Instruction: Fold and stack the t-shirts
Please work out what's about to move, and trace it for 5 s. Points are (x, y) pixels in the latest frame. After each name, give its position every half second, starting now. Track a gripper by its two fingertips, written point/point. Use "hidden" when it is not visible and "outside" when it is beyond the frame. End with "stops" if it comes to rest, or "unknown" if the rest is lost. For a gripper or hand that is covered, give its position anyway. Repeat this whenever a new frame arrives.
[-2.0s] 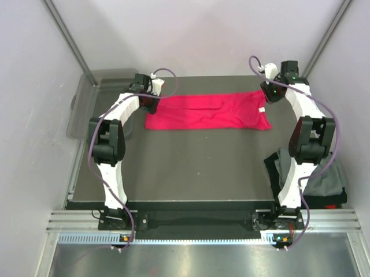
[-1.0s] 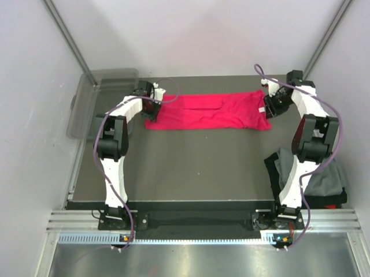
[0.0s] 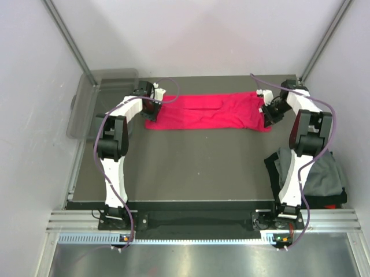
robot's left gripper: (152, 121)/(155, 122) (151, 121)/(154, 122) (149, 121)/(151, 122) (149, 116)/(156, 120) (154, 122)/(160, 126) (153, 124)/(159, 128) (155, 118)/(161, 123) (151, 121)/(157, 125) (148, 125)/(154, 130) (148, 124)/(153, 131) (151, 128)/(155, 135)
robot's right gripper: (265, 128)/(265, 127) (268, 130)/(268, 130) (272, 130)/(272, 130) (275, 125)/(281, 122) (267, 111)/(273, 110) (263, 107)/(268, 106) (259, 102)/(265, 102) (260, 110)/(266, 109) (262, 108)/(262, 108) (262, 102)/(262, 102) (262, 102)/(262, 102)

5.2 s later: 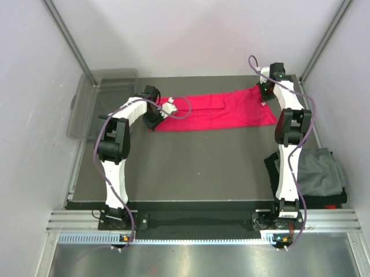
red t-shirt: (215, 111) (218, 118) (212, 131) (209, 139) (208, 142) (208, 142) (208, 142) (208, 142) (208, 140) (204, 137) (197, 135)
robot's left gripper: (153, 131)/(153, 131) (170, 158)/(170, 158) (177, 182)/(177, 182) (193, 191)/(193, 194) (209, 112)/(214, 121) (203, 105)/(209, 108) (206, 99)/(212, 102) (214, 101)/(219, 103) (219, 101)/(219, 101) (208, 97)/(208, 97) (190, 96)/(190, 96)
robot's right gripper: (262, 102)/(262, 102) (260, 100)/(261, 100) (247, 94)/(248, 94) (242, 87)/(243, 86) (248, 87)/(257, 83) (250, 113)/(259, 109) (247, 131)/(255, 126) (250, 132)/(258, 128) (252, 133)/(261, 129) (251, 135)/(260, 131) (250, 130)/(259, 127)

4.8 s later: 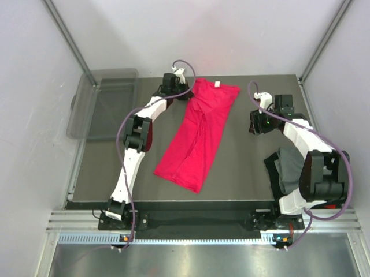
red t-shirt: (198, 135) (194, 136) (191, 134) (191, 134) (191, 134) (191, 134) (193, 133) (195, 133) (195, 133) (196, 129) (196, 120)
robot's left gripper: (194, 96)/(194, 96) (183, 97)/(183, 97) (176, 96)/(178, 96) (165, 97)/(171, 97) (157, 155)/(163, 154) (155, 160)/(161, 159) (158, 160)/(164, 159) (161, 179)/(168, 175) (172, 182)/(175, 180) (177, 164)/(177, 164) (176, 147)/(176, 147)
robot's right gripper: (250, 130)/(259, 127) (245, 131)/(254, 128) (236, 140)/(245, 138) (210, 162)/(217, 162) (200, 182)/(205, 182) (198, 189)/(198, 189) (214, 179)/(214, 179) (218, 183)/(218, 183) (217, 183)/(217, 183) (219, 174)/(219, 174) (222, 154)/(222, 154)

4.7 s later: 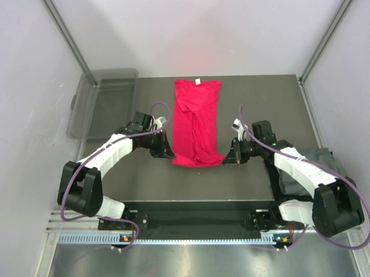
red t-shirt: (197, 123) (196, 118) (195, 114) (196, 112) (196, 111) (196, 111) (196, 111) (196, 111) (197, 109) (198, 108) (199, 113)
robot's left gripper: (175, 157)/(175, 157) (178, 132)/(178, 132) (175, 117)/(175, 117) (178, 110)/(178, 110) (168, 108)/(173, 107) (171, 135)/(177, 132) (172, 143)/(178, 139) (174, 143)/(178, 139) (176, 141)/(176, 141) (175, 124)/(175, 124) (176, 124)/(176, 124)
robot's right gripper: (223, 162)/(223, 162) (218, 143)/(218, 143) (213, 120)/(213, 120) (213, 113)/(213, 113) (220, 117)/(226, 114) (216, 147)/(222, 148) (212, 144)/(217, 147) (208, 142)/(212, 145) (210, 145)/(210, 145) (216, 130)/(216, 130) (219, 130)/(219, 130)

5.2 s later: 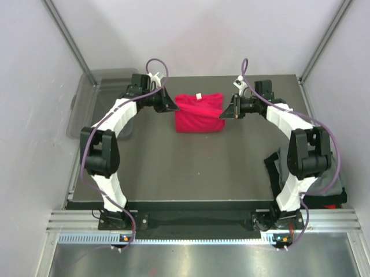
red t-shirt: (199, 113) (199, 109) (199, 107) (198, 108) (198, 108) (198, 108) (201, 112) (208, 122) (230, 151) (259, 157) (276, 165)
robot's left gripper: (179, 109)/(179, 109) (182, 94)/(182, 94) (181, 93)/(181, 93) (170, 87)/(180, 85) (183, 106)/(188, 103) (185, 105)/(189, 102) (186, 105)/(189, 102) (169, 88)/(174, 86) (162, 88)/(168, 86) (159, 85)/(166, 83) (158, 84)/(164, 83)
robot's right gripper: (220, 117)/(220, 117) (217, 98)/(217, 98) (215, 94)/(216, 94) (217, 90)/(225, 89) (215, 104)/(223, 105) (212, 104)/(219, 106) (206, 109)/(208, 109) (215, 119)/(215, 119) (237, 145)/(237, 145) (264, 151)/(264, 151) (281, 160)/(281, 160)

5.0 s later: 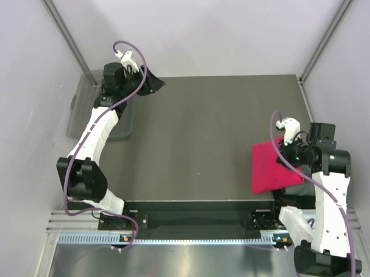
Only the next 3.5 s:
red t-shirt: (275, 165) (287, 162) (293, 164) (305, 167) (307, 167) (311, 166) stops
robot's left gripper: (158, 84)/(164, 83) (158, 86)/(165, 84) (159, 88)/(165, 86) (160, 88)/(166, 86) (160, 88)/(166, 86) (158, 88)/(164, 87) (155, 85)/(172, 90) (141, 97)/(161, 101)
robot's right gripper: (280, 160)/(280, 160) (294, 158)/(294, 158) (305, 161)/(305, 161) (325, 167)/(326, 167) (328, 167)/(328, 167) (325, 160)/(349, 161) (283, 130)/(305, 122) (247, 112)/(266, 108)

